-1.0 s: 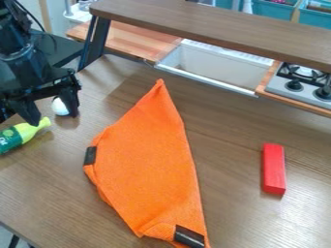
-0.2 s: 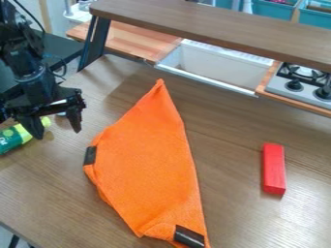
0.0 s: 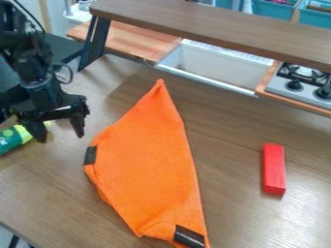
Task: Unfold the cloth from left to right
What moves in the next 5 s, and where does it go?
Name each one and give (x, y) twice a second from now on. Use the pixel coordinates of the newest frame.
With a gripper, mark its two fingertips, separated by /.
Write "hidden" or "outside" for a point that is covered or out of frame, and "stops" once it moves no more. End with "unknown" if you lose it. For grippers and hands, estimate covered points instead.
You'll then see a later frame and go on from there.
orange cloth: (149, 169) (149, 169) (149, 169) (149, 169) (149, 170) (148, 171) (147, 170) (155, 164) (175, 170) (184, 168) (189, 166)
black robot gripper: (43, 142)/(81, 138) (55, 152)/(92, 149) (64, 162)/(99, 159) (77, 150)/(103, 148) (90, 138)/(107, 136) (103, 126)/(111, 125) (144, 122)/(151, 121) (192, 121)/(198, 121) (220, 123)/(227, 122) (240, 125)/(247, 124) (248, 123)/(258, 121)

